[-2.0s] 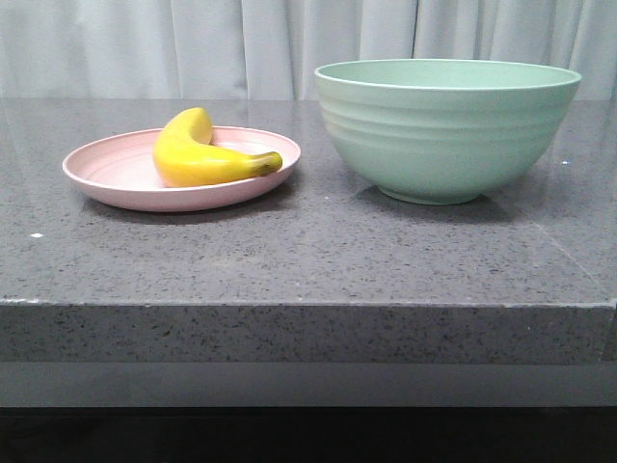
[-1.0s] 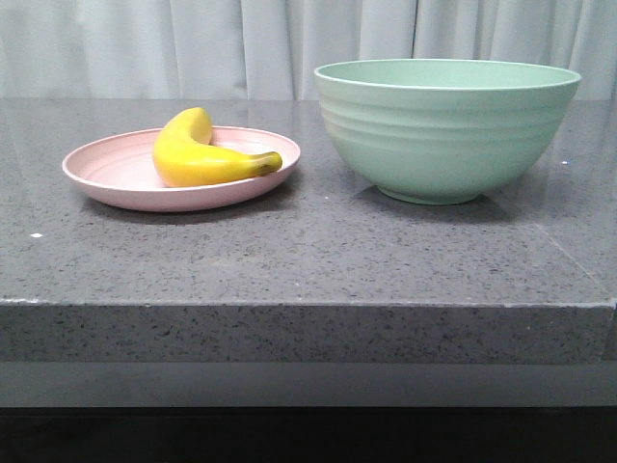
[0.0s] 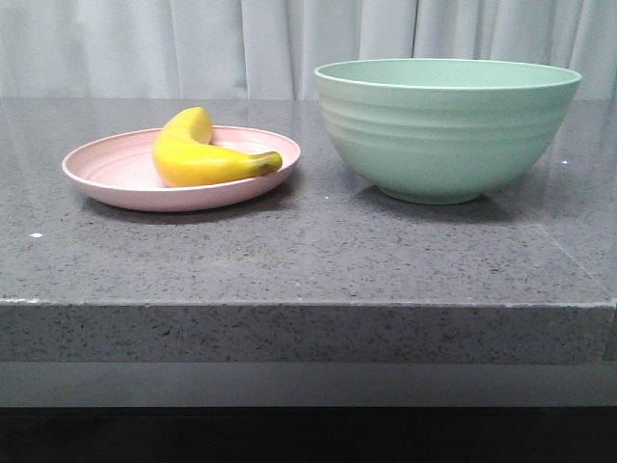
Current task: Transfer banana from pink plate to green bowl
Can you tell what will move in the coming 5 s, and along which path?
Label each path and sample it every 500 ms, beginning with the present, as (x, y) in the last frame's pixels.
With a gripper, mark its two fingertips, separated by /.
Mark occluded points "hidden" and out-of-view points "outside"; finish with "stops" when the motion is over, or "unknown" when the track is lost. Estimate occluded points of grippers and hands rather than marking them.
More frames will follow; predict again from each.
yellow banana: (201, 154) (201, 154) (201, 154) (201, 154) (201, 154) (201, 154) (199, 155) (195, 139) (187, 46) hidden (46, 4)
left gripper: outside outside outside outside (92, 76)/(184, 72) (119, 132)/(208, 125) (142, 168)/(219, 159) (154, 154)/(211, 145) (145, 52)/(207, 49) outside outside

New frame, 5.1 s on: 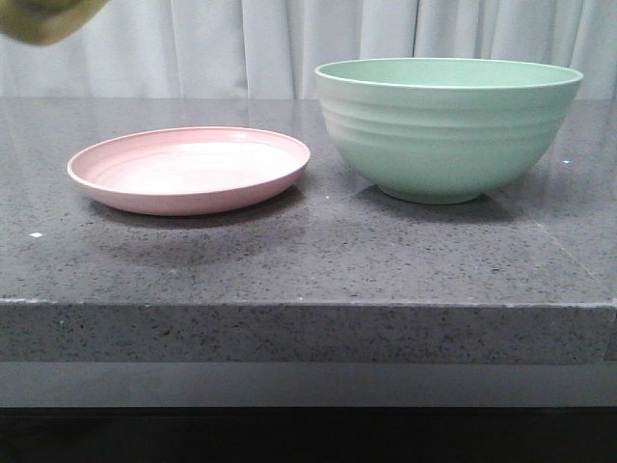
yellow banana: (46, 4) hidden hidden hidden hidden hidden hidden (282, 3) (446, 3) (436, 22) (428, 55)

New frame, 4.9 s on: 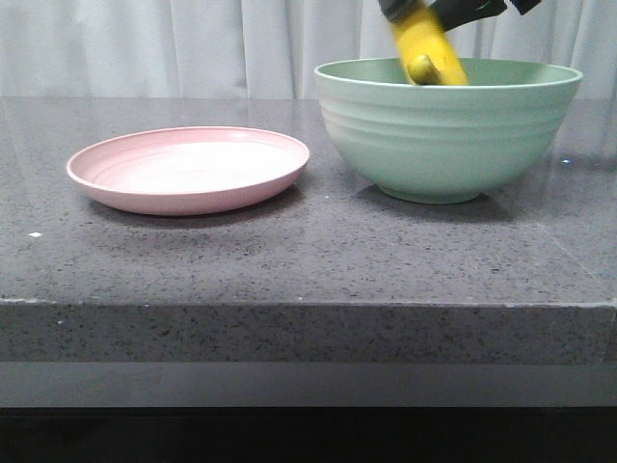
yellow banana: (429, 50) (422, 78) (417, 95) stops

